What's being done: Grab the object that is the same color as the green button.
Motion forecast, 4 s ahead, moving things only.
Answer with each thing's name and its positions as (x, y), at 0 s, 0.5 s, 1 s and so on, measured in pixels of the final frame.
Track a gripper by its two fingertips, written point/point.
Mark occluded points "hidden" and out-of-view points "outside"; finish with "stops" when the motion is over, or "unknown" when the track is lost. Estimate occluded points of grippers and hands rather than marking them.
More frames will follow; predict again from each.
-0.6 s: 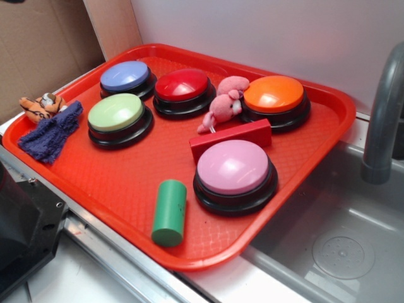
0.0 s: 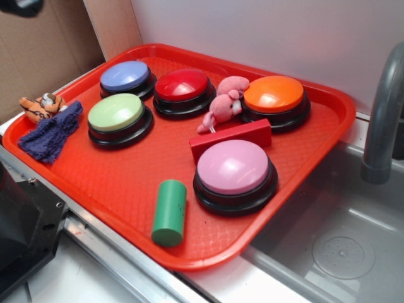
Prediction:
green cylinder block: (170, 213) (170, 213) (170, 213) (170, 213) (170, 213) (175, 212) (170, 206) (143, 150) (98, 90)
robot's right gripper: (2, 4)/(33, 12) (59, 52)/(99, 64) (126, 132)/(179, 144) (155, 187)/(214, 196) (156, 220)/(211, 231) (167, 228)/(210, 238) (162, 216)/(201, 230) (136, 147)/(168, 161) (91, 83)/(115, 92)

